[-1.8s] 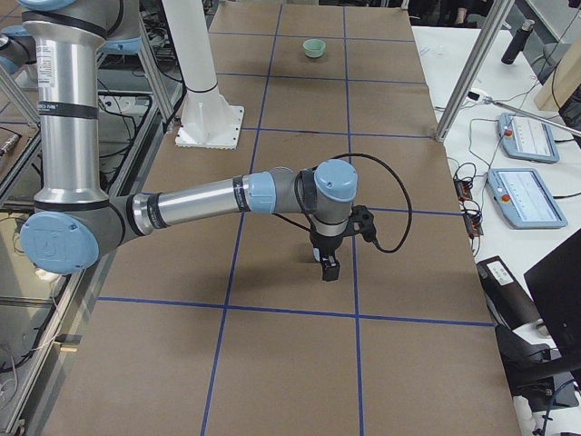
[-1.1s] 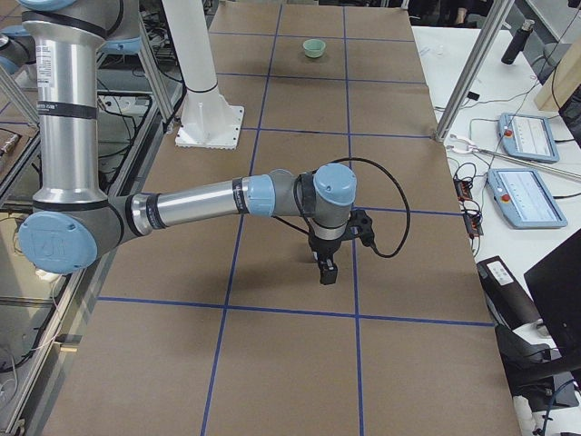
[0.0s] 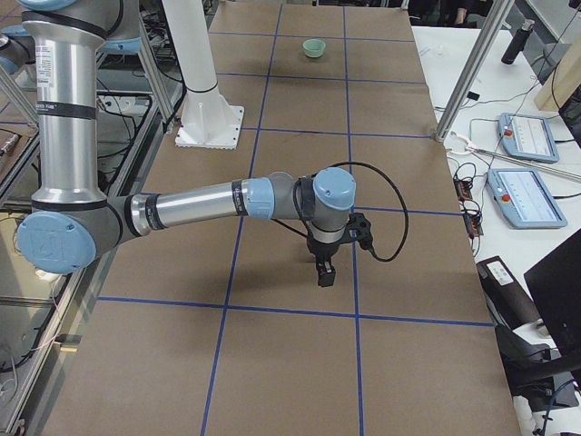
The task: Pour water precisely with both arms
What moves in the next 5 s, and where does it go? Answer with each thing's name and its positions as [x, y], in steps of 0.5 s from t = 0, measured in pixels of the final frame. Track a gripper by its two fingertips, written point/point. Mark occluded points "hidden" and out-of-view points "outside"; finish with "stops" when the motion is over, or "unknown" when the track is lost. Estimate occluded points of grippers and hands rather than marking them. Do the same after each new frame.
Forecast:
green bowl: [314, 48] [314, 48] [315, 49] [316, 51] [317, 56] [315, 76] [314, 97] [311, 108] [308, 117] [306, 126] [305, 128]
robot's left gripper: [316, 3]/[313, 10] [318, 23]/[316, 30] [316, 38]/[313, 44] [316, 46]/[314, 49] [319, 50]/[319, 50] [325, 59]/[325, 59] [314, 92]/[315, 92] [306, 116]/[306, 117] [304, 122]/[304, 122] [307, 116]/[308, 121] [320, 98]/[322, 105]
robot's right gripper: [314, 254]/[322, 283] [313, 254]/[321, 284] [313, 255]/[321, 285] [313, 256]/[321, 285] [314, 255]/[322, 285] [315, 255]/[323, 284] [315, 255]/[323, 284] [314, 256]/[322, 286] [314, 259]/[322, 289] [315, 264]/[324, 294] [322, 291]/[335, 317]

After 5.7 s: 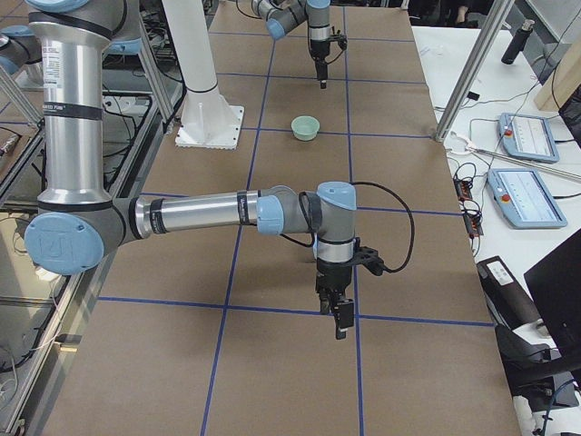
robot's right gripper: [326, 315]/[341, 338] [326, 334]/[338, 364] [308, 315]/[318, 347] [290, 289]/[306, 317] [294, 264]/[311, 288] [303, 248]/[319, 270] [305, 241]/[321, 263] [310, 243]/[326, 264] stops

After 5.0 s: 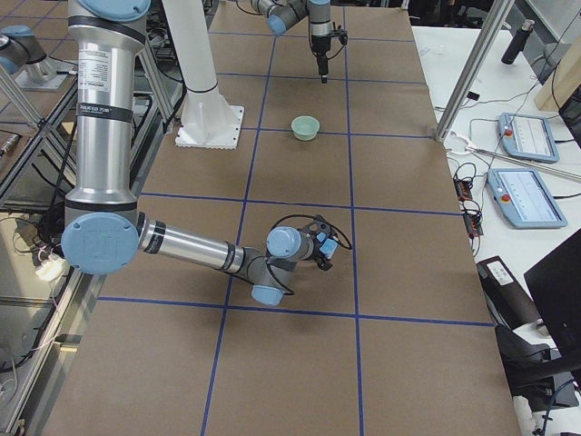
light blue cup: [324, 247] [325, 246] [326, 245] [326, 245] [328, 236] [334, 198] [339, 160] [330, 142] [316, 131] [302, 120] [301, 120]
robot's left gripper: [321, 77]/[324, 84] [321, 76]/[324, 84] [321, 77]/[324, 84] [321, 76]/[324, 84] [323, 75]/[325, 83] [330, 66]/[331, 74] [334, 56]/[334, 65] [334, 50]/[334, 59] [329, 44]/[330, 53] stops
robot's right gripper: [311, 241]/[328, 261] [314, 241]/[331, 260] [315, 240]/[332, 259] [317, 242]/[330, 257] [324, 230]/[337, 243] [343, 197]/[355, 211] [338, 155]/[349, 166] [312, 132]/[322, 140] [299, 121]/[309, 128] [297, 121]/[308, 124] [297, 122]/[308, 123]

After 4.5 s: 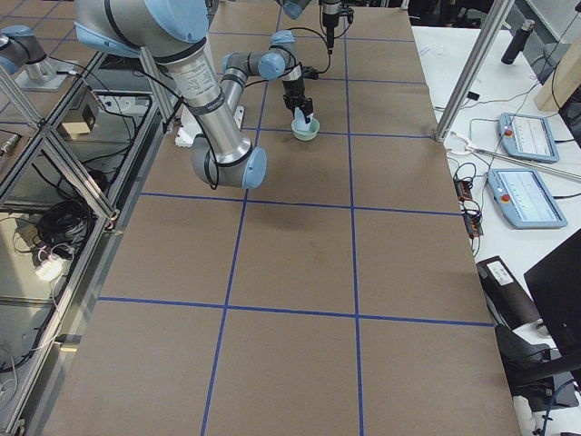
light blue cup: [302, 120] [301, 120] [300, 121] [300, 122] [300, 122] [299, 122] [299, 122] [302, 122] [306, 123] [309, 154] [311, 191]
robot's right gripper: [297, 120]/[308, 124] [297, 121]/[308, 122] [296, 127]/[307, 125] [296, 129]/[308, 126] [295, 130]/[307, 126] [294, 130]/[306, 125] [294, 127]/[305, 123] [295, 123]/[304, 123] [301, 124]/[308, 130] [311, 147]/[317, 157] [314, 185]/[320, 199]

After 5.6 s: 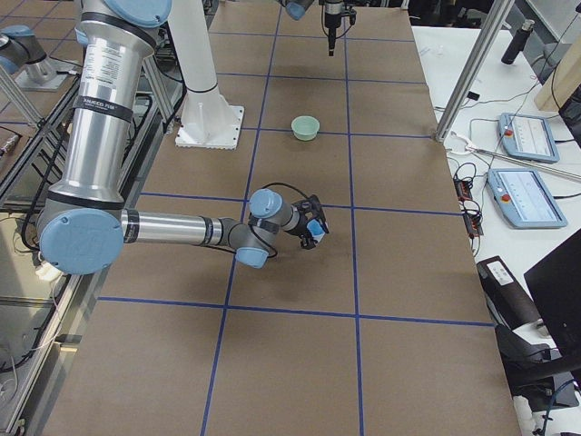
light blue cup: [313, 232] [312, 240] [311, 248] [309, 253] [307, 252] [306, 252] [305, 252] hidden hidden hidden hidden
robot's left gripper: [331, 48]/[330, 57] [331, 48]/[330, 57] [331, 48]/[330, 57] [331, 48]/[330, 57] [331, 48]/[331, 57] [331, 50]/[331, 58] [324, 63]/[325, 71] [307, 87]/[308, 96] [304, 106]/[305, 116] [303, 112]/[303, 120] [301, 116]/[302, 122]
robot's right gripper: [310, 224]/[316, 241] [309, 238]/[314, 256] [306, 245]/[311, 263] [304, 242]/[312, 266] [298, 243]/[305, 268] [287, 247]/[295, 272] [280, 251]/[286, 278] [296, 258]/[302, 286] [323, 260]/[331, 288] [338, 253]/[346, 281] [339, 252]/[348, 280]

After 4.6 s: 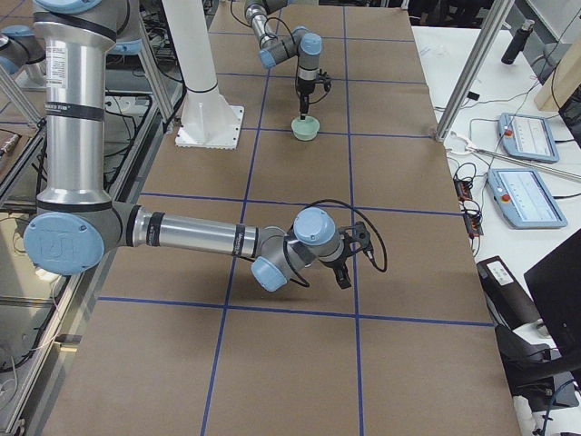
green bowl: [305, 128] [305, 127] [304, 126] [317, 100] [325, 77] [324, 64] [323, 52] stops
robot's left gripper: [302, 113]/[303, 120] [301, 117]/[302, 122] [303, 119]/[303, 119] [320, 96]/[320, 97] [326, 61]/[326, 61] [323, 47]/[323, 47] [323, 44]/[323, 44] [322, 44]/[322, 44] [320, 44]/[320, 45] [322, 37]/[320, 43] [333, 18]/[330, 25]
robot's right gripper: [338, 252]/[347, 280] [339, 252]/[348, 280] [342, 249]/[350, 277] [347, 241]/[355, 269] [356, 238]/[365, 265] [358, 243]/[370, 269] [358, 244]/[370, 270] [358, 243]/[370, 270] [358, 243]/[370, 270] [358, 243]/[370, 270] [359, 238]/[371, 265]

